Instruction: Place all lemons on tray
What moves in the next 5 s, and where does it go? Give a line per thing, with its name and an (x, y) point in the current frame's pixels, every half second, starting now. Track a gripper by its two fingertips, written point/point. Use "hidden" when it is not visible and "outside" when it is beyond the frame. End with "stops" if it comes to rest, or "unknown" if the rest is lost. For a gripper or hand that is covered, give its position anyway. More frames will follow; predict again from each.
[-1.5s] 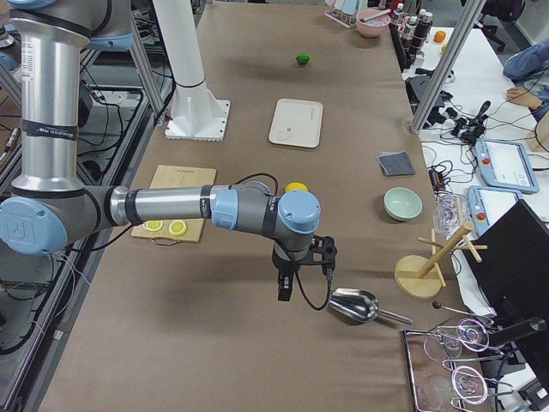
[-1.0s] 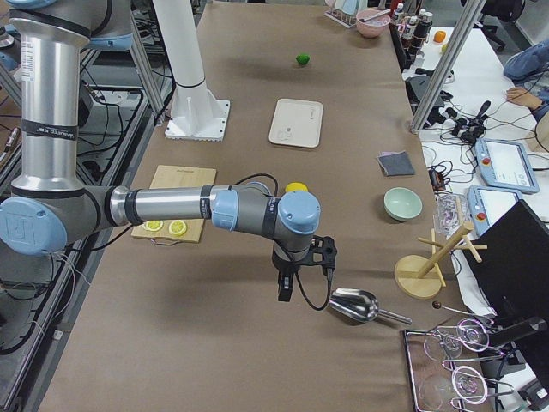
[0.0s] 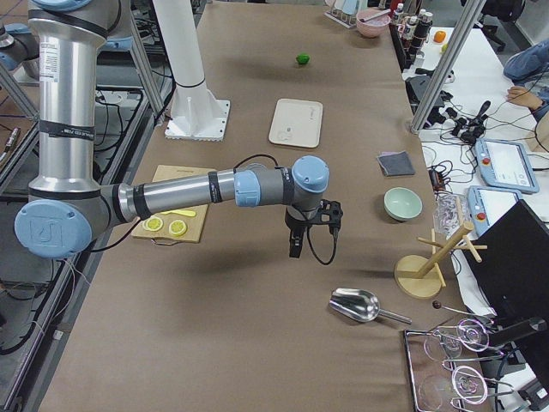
yellow lemon: hidden hidden hidden (297, 191) (297, 191) (298, 191) (299, 190) (307, 169) (314, 149) (309, 139) (303, 128)
robot's left gripper: outside outside outside outside outside (313, 14)/(312, 23) (308, 36)/(305, 44) (304, 46)/(301, 55) (302, 52)/(300, 61) stops
robot's right gripper: (295, 224)/(294, 250) (304, 197)/(305, 219) (302, 176)/(303, 196) (296, 177)/(298, 196) (291, 180)/(293, 199) (288, 185)/(290, 204) (290, 187)/(291, 199) (297, 174)/(299, 187) (304, 144)/(307, 156) (299, 128)/(300, 140) (296, 124)/(297, 135)

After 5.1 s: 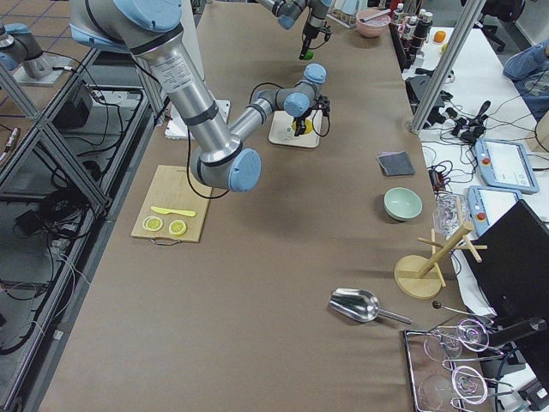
green lemon: (306, 55) (305, 66) (303, 76) (300, 87) (297, 98) (294, 108) stops
robot's left gripper: (302, 55)/(300, 59) (308, 55)/(306, 58) (299, 77)/(297, 80) (290, 97)/(288, 100) (292, 103)/(290, 107) (297, 96)/(294, 103) (319, 58)/(316, 70) (330, 8)/(327, 22) outside outside/(309, 0) outside/(310, 0)
robot's right gripper: (295, 125)/(297, 135) (293, 125)/(295, 137) (303, 119)/(306, 136) (315, 128)/(320, 146) (309, 153)/(316, 172) (306, 185)/(316, 206) (307, 220)/(314, 244) (309, 249)/(310, 277) (303, 259)/(301, 288) (293, 260)/(290, 290) (292, 262)/(289, 291)

